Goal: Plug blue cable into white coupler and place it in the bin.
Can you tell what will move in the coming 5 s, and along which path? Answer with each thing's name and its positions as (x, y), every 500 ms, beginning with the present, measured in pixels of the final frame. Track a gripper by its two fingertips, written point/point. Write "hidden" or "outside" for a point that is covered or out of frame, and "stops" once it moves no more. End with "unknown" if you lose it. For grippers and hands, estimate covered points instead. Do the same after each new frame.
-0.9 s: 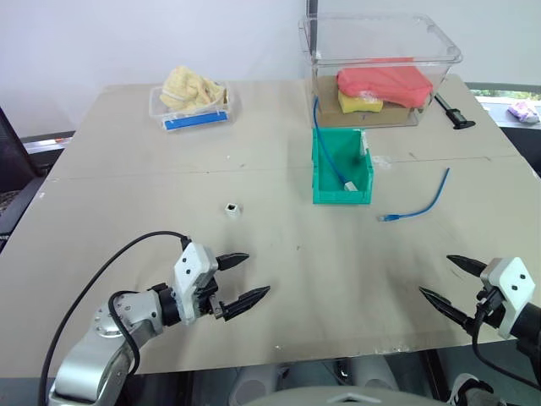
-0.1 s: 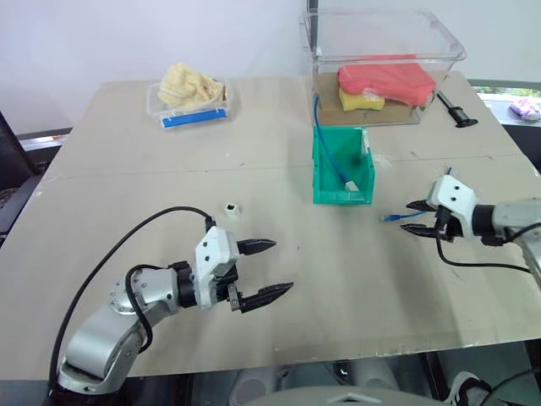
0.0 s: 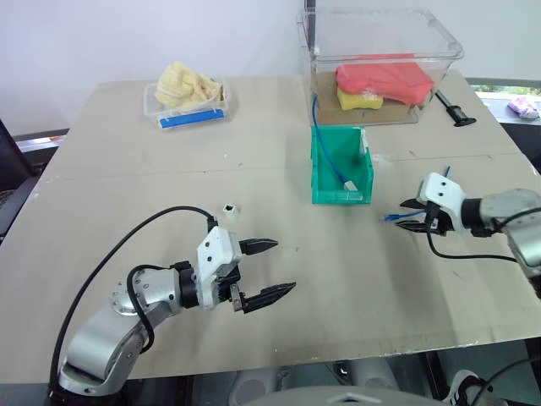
blue network cable: (423, 206) (422, 213) (376, 230) (349, 239) (349, 238) (352, 227) (366, 162) (364, 159) (368, 152) (369, 155) (367, 159)
left gripper: (279, 243)/(297, 283) (276, 242)/(294, 282) (272, 242)/(287, 279) (279, 240)/(291, 276) (295, 245)/(301, 263) (305, 239)/(308, 245) (313, 187)/(315, 195) (311, 182)/(314, 190) (308, 181)/(312, 192) (234, 196)/(249, 216) (212, 198)/(224, 221)
right gripper: (400, 205)/(395, 223) (382, 222)/(382, 228) (338, 231)/(340, 259) (337, 238)/(332, 282) (377, 249)/(359, 291) (378, 240)/(352, 271) (336, 181)/(325, 185) (321, 175)/(313, 177) (319, 175)/(312, 177) (321, 178)/(315, 181) (320, 181)/(314, 184)

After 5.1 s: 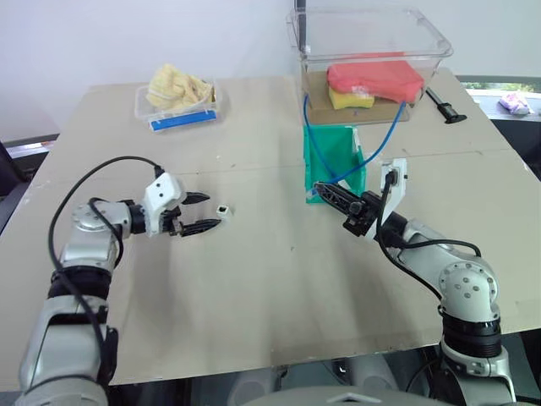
blue network cable: (367, 160) (370, 161) (380, 151) (344, 155) (308, 159) (287, 167) (294, 163) (280, 174) (273, 167) (262, 129) (292, 133)
small white coupler: (224, 212) (223, 210) (284, 232) (298, 233) (311, 233) (311, 233) (311, 233) (311, 233) (313, 225) (321, 182) (356, 155)
left gripper: (211, 197)/(221, 221) (221, 206)/(233, 217) (282, 226)/(292, 240) (297, 228)/(306, 241) (311, 229)/(319, 241) (311, 229)/(319, 241) (311, 229)/(319, 241) (311, 230)/(319, 243) (312, 222)/(320, 233) (320, 183)/(332, 191) (359, 151)/(369, 156)
right gripper: (320, 182)/(314, 184) (323, 184)/(317, 186) (333, 191)/(327, 196) (322, 205)/(319, 211) (312, 218)/(311, 226) (309, 221)/(308, 229) (309, 220)/(309, 228) (309, 223)/(308, 232) (322, 208)/(315, 233) (391, 192)/(362, 226) (411, 208)/(370, 232)

